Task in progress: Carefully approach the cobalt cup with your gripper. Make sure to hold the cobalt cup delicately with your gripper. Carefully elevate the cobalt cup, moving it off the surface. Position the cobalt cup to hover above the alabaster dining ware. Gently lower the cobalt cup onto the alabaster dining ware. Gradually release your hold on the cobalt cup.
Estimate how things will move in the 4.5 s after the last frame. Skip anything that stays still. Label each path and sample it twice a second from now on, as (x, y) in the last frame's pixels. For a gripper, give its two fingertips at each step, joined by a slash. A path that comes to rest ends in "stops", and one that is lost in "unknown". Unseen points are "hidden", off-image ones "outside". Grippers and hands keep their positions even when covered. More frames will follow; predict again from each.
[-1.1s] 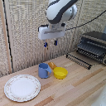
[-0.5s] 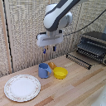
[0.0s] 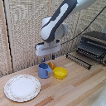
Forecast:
blue cup: (44, 71) (44, 71) (44, 71) (43, 70) (42, 66) (39, 58) (31, 58) (25, 69) (24, 79) (25, 82)
gripper: (53, 59)/(45, 61) (52, 64)/(44, 66) (51, 68)/(44, 71) (48, 69)/(46, 70) (47, 65)/(46, 65) (44, 55)/(44, 55) (35, 55)/(34, 55) (28, 67)/(28, 67) (27, 77)/(26, 77) (27, 79)/(27, 80)

